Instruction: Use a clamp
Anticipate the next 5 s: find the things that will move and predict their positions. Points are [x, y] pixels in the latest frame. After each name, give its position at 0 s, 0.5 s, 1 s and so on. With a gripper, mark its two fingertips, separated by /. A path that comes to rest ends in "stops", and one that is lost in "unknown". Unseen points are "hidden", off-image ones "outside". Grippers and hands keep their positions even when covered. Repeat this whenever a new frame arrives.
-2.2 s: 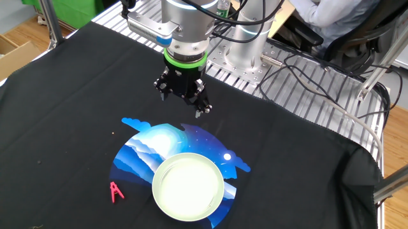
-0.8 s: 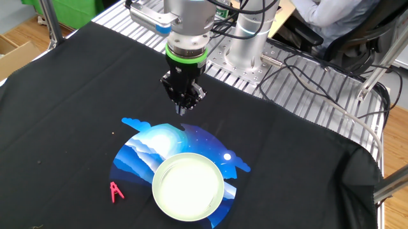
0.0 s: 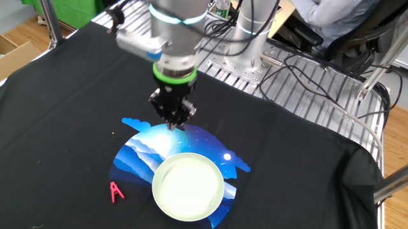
gripper: [171, 129]/[171, 129] [163, 138]/[163, 138] [156, 148]/[156, 148] [149, 160]/[149, 160] [147, 161]/[147, 161] [148, 161]/[148, 161] [147, 161]/[147, 161] [148, 161]/[148, 161] [148, 161]/[148, 161] [147, 162]/[147, 162] [150, 171]/[143, 169]

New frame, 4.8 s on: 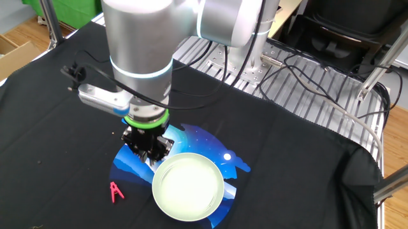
gripper: [149, 163]/[148, 163] [146, 177]/[139, 175] [134, 193]/[127, 191] [125, 203]/[118, 201] [120, 204]/[114, 202] [118, 202]/[111, 200] [113, 200]/[112, 200] [111, 197]/[111, 197] [111, 194]/[111, 194] [110, 193]/[110, 193] [108, 191]/[108, 191]

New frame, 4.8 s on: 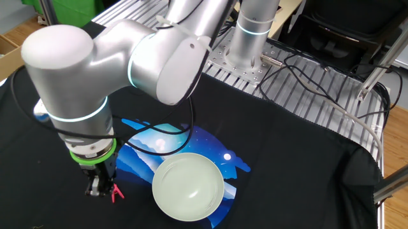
gripper: [109, 192]/[109, 192] [108, 190]/[109, 188] [103, 195]/[112, 185] [105, 194]/[117, 184] [111, 192]/[122, 183] [113, 192]/[121, 187] [114, 197]/[126, 188] [114, 199]/[127, 191] [112, 200]/[125, 192] [109, 203]/[122, 196] [110, 203]/[124, 196]

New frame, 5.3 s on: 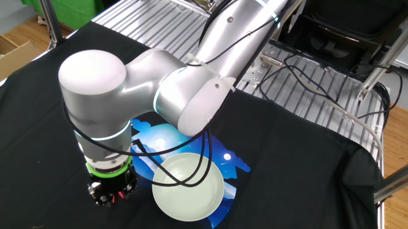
pink clothespin: [116, 191] [115, 192] [115, 191] [116, 188] [121, 185] hidden [137, 183] [155, 177] [170, 172] [178, 169] [187, 166]
gripper: [110, 203]/[124, 197] [114, 201]/[118, 199] [114, 199]/[118, 197] [117, 196]/[120, 193] [125, 191]/[127, 188] [137, 187]/[137, 183] [153, 183]/[152, 180] [168, 174]/[166, 171] [181, 167]/[179, 164] [193, 161]/[190, 159] [201, 157]/[198, 155]

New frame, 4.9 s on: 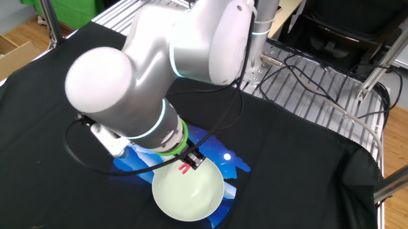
pink clothespin: [186, 167] [193, 164] [193, 163] [193, 162] [191, 163] [191, 162] [193, 160] [195, 154] [197, 147] stops
gripper: [199, 158]/[196, 156] [204, 156]/[202, 154] [205, 156]/[202, 154] [205, 157]/[202, 154] [204, 158]/[202, 156] [204, 157]/[202, 154] [206, 155]/[204, 152] [207, 148]/[206, 146] [209, 142]/[208, 140] [210, 140]/[209, 138] [211, 139]/[210, 137]

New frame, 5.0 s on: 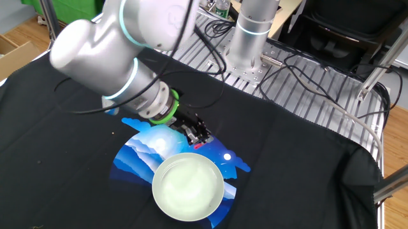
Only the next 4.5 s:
pink clothespin: [199, 145] [198, 148] [196, 151] [196, 153] [195, 153] [194, 153] [193, 152] [194, 151] [193, 152] [192, 154]
gripper: [211, 140]/[210, 137] [210, 142]/[209, 139] [208, 145]/[207, 142] [207, 147]/[207, 144] [207, 147]/[206, 145] [205, 147]/[204, 144] [206, 145]/[205, 142] [205, 144]/[205, 141] [205, 145]/[205, 142] [204, 148]/[203, 145]

